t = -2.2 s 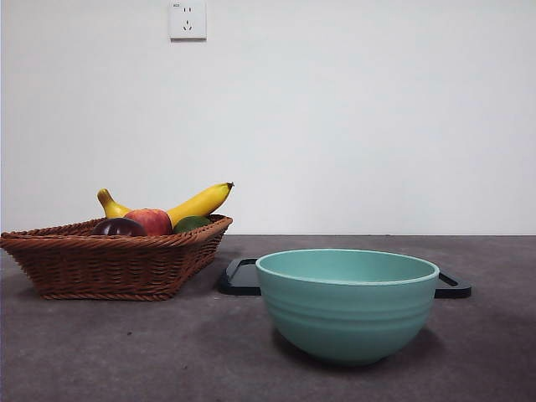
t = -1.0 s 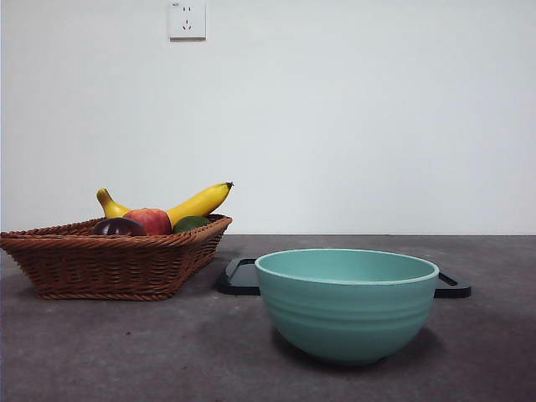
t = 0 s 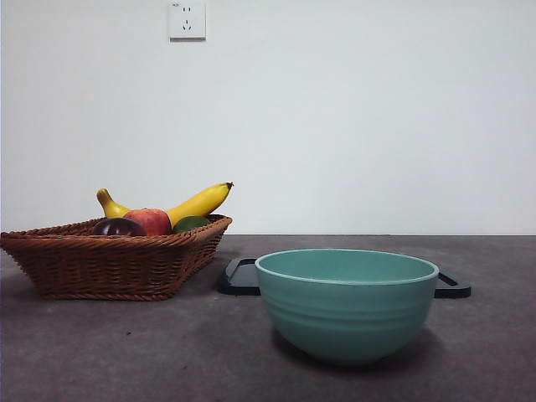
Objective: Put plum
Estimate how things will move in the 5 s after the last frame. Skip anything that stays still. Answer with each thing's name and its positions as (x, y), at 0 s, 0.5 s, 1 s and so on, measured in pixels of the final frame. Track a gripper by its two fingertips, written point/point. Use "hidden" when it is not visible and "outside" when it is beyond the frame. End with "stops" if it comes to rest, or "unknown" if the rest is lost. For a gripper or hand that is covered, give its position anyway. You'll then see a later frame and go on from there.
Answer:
dark red plum: (118, 241) (118, 241) (118, 241) (118, 241) (118, 241) (118, 241) (118, 241) (117, 241) (120, 225) (145, 158) (267, 100)
left gripper: outside outside outside outside outside (47, 122)/(109, 92) (78, 179)/(139, 166) (88, 227)/(146, 222) (93, 232)/(147, 229) (120, 167)/(166, 161) (239, 125)/(292, 92)

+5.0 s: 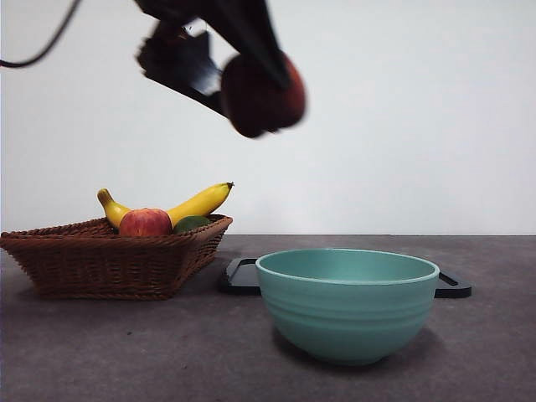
dark red plum: (263, 94) (324, 229) (334, 287) (339, 292) (342, 293) (342, 293) (342, 293) (342, 293) (342, 293) (340, 292) (333, 256)
teal bowl: (347, 306) (343, 305) (338, 305) (342, 306) (345, 307) (345, 307) (345, 307) (345, 307) (345, 307) (342, 306) (335, 267)
left gripper: (234, 120)/(287, 86) (292, 243)/(350, 236) (301, 291)/(366, 297) (312, 201)/(377, 188) (175, 58)/(235, 49) (49, 43)/(62, 32) (34, 70)/(16, 50) stops
right gripper: outside outside outside outside outside outside outside (452, 75)/(506, 124) (378, 240)/(430, 254) (379, 274)/(397, 274) (374, 247)/(384, 244)

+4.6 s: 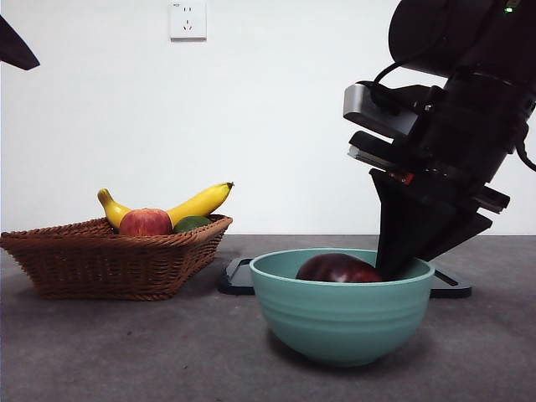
dark red plum: (339, 291) (331, 245) (325, 220) (325, 245) stops
teal bowl: (342, 306) (333, 256) (327, 228) (327, 254) stops
left gripper: (35, 67)/(17, 47) (35, 67)/(17, 47) (35, 67)/(17, 47) (35, 67)/(17, 47) (35, 67)/(17, 47) (35, 67)/(17, 47) (35, 67)/(17, 47) (77, 45)/(78, 9) (200, 61)/(238, 16) (278, 149)/(323, 126) (302, 220)/(347, 216)
right gripper: (383, 279)/(394, 276) (372, 237)/(381, 235) (364, 216)/(372, 215) (357, 212)/(377, 216) (395, 79)/(424, 87) (467, 13)/(496, 40) (506, 38)/(529, 72) (512, 44)/(533, 77) stops

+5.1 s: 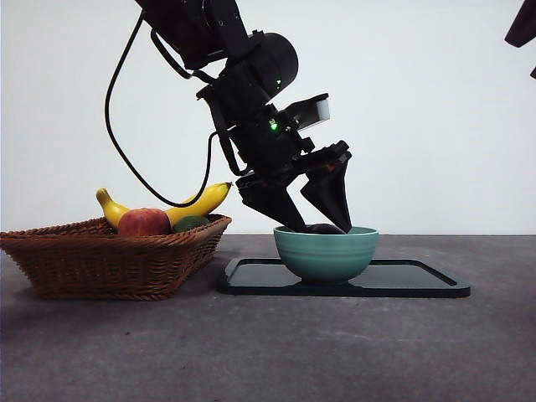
dark red plum: (324, 245) (321, 244) (313, 208) (247, 75) (106, 68) (106, 190) (110, 241) (110, 245) stops
left gripper: (305, 233)/(349, 232) (306, 245)/(345, 242) (299, 209)/(336, 203) (226, 72)/(267, 61) (80, 59)/(130, 54) (86, 182)/(131, 178) (92, 235)/(136, 234) (90, 230)/(143, 224) (92, 120)/(137, 95) (45, 76)/(49, 61) (19, 52)/(0, 42)
right gripper: (511, 43)/(533, 76) (511, 43)/(533, 76) (510, 43)/(532, 76) (507, 41)/(530, 75) (503, 39)/(526, 72) (503, 39)/(526, 72) (503, 39)/(526, 72) (503, 39)/(526, 72) (503, 39)/(526, 72) (503, 39)/(526, 72) (485, 42)/(515, 72)

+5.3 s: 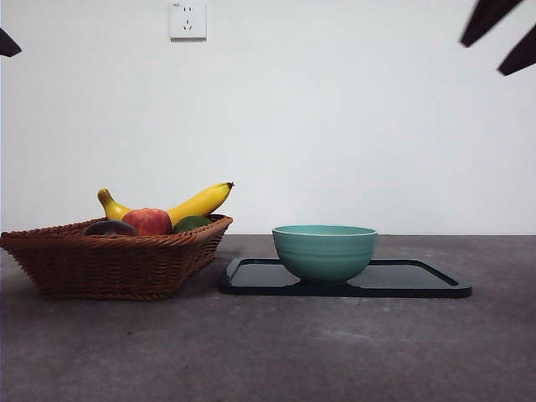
teal bowl: (324, 255) (324, 255) (325, 254) (325, 237) (352, 101) (381, 100) (365, 236) (347, 305) stops
right gripper: (464, 44)/(502, 73) (378, 122)/(417, 137) (355, 219)/(386, 227) (364, 223)/(373, 222) (400, 90)/(409, 91) (431, 83)/(447, 82) (411, 213)/(428, 209) (379, 271)/(411, 270) (377, 151)/(421, 166) (428, 54)/(467, 79) (502, 30)/(533, 55)

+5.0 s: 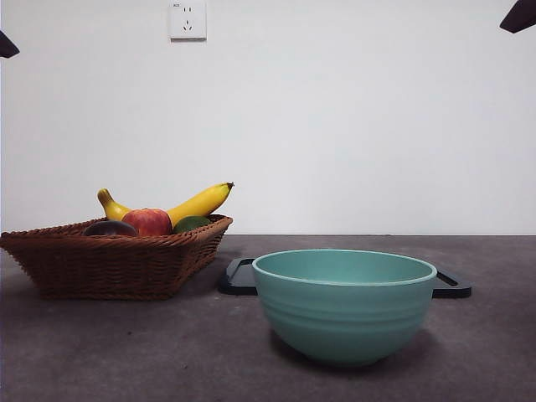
left gripper: (17, 54)/(0, 44) (16, 41)/(0, 31) (22, 17)/(17, 6) (23, 12)/(30, 2) (23, 12)/(30, 2) outside outside outside outside outside outside
right gripper: (505, 29)/(534, 54) (503, 24)/(534, 47) (497, 6)/(534, 15) (496, 3)/(534, 3) stops

